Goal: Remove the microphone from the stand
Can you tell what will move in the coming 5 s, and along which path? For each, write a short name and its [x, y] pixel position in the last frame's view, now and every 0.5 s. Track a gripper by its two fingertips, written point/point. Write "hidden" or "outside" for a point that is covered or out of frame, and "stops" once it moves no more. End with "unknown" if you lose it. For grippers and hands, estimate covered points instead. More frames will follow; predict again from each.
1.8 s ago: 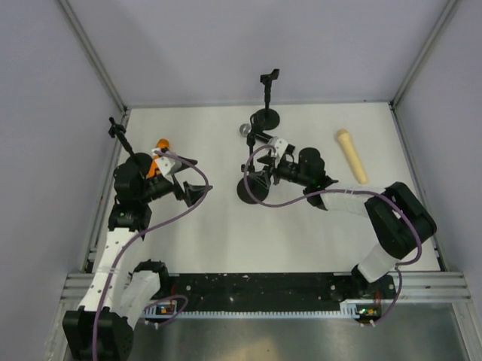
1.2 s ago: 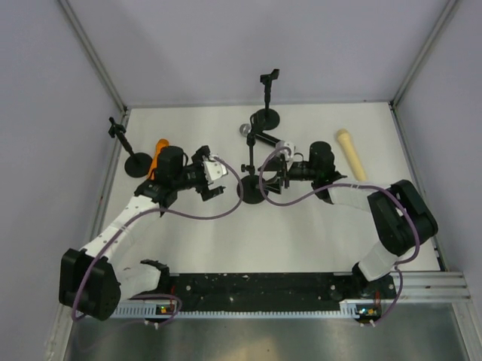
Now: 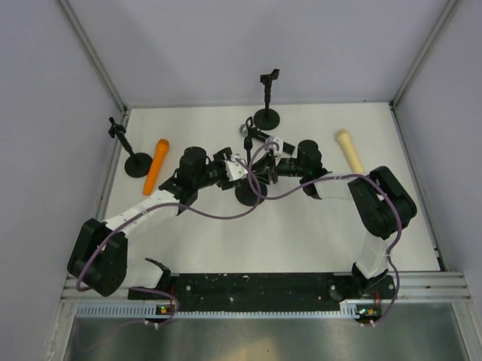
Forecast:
robot's left gripper: [237, 157]/[244, 175] [236, 164]/[241, 188] [238, 171]/[241, 192] [240, 171]/[243, 185] [244, 175]/[245, 180] [245, 167]/[250, 184] [243, 163]/[249, 181] [247, 165]/[252, 180] [247, 166]/[252, 180] [248, 173]/[251, 186] [249, 172]/[252, 184]
robot's right gripper: [246, 176]/[247, 170] [247, 178]/[247, 174] [247, 177]/[247, 173] [247, 177]/[247, 174] [249, 179]/[249, 175] [251, 178]/[250, 174] [252, 179]/[252, 174] stops

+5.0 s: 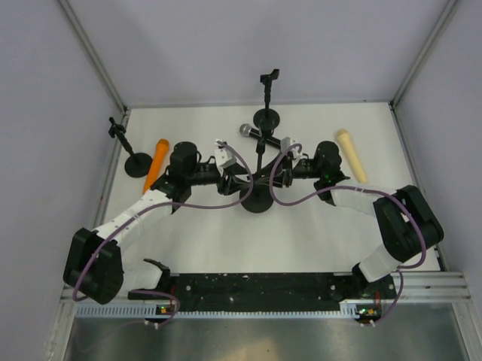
black round-base microphone stand: [258, 168] [260, 167] [259, 170] [260, 171] [261, 174] [261, 174] [261, 175] [261, 182] [263, 185] [263, 186] [302, 135]
robot's left gripper: [249, 172]/[252, 184] [251, 175]/[252, 177] [249, 172]/[250, 173] [238, 158]/[246, 167] [235, 159]/[245, 171] [235, 160]/[245, 172] [235, 161]/[245, 174] [236, 161]/[245, 175] [236, 160]/[245, 176] [233, 158]/[244, 176] [204, 136]/[220, 156]
robot's right gripper: [255, 179]/[255, 174] [256, 179]/[256, 174] [256, 177]/[256, 172] [257, 180]/[257, 175] [260, 185]/[260, 176] [264, 187]/[264, 171] [258, 189]/[258, 174] [255, 181]/[255, 178] [256, 180]/[256, 177] [258, 185]/[258, 180] [285, 144]/[287, 141]

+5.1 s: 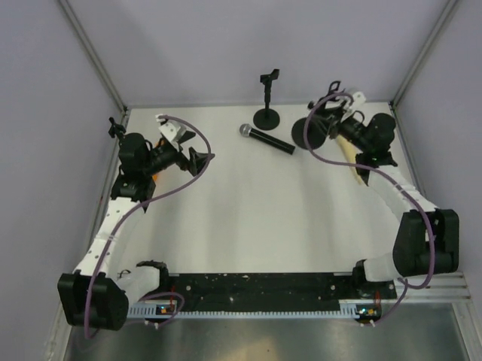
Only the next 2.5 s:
black round-base microphone stand: [316, 118] [356, 124] [387, 128] stops
robot's left gripper: [196, 134]/[214, 154] [194, 147]/[213, 166] [196, 153]/[213, 172] [197, 154]/[214, 174] [177, 140]/[199, 161] [136, 144]/[169, 154]
robot's right gripper: [311, 114]/[314, 111] [392, 99]/[397, 100] [389, 118]/[394, 119] [377, 116]/[402, 122] [376, 131]/[407, 129] [362, 143]/[398, 131]

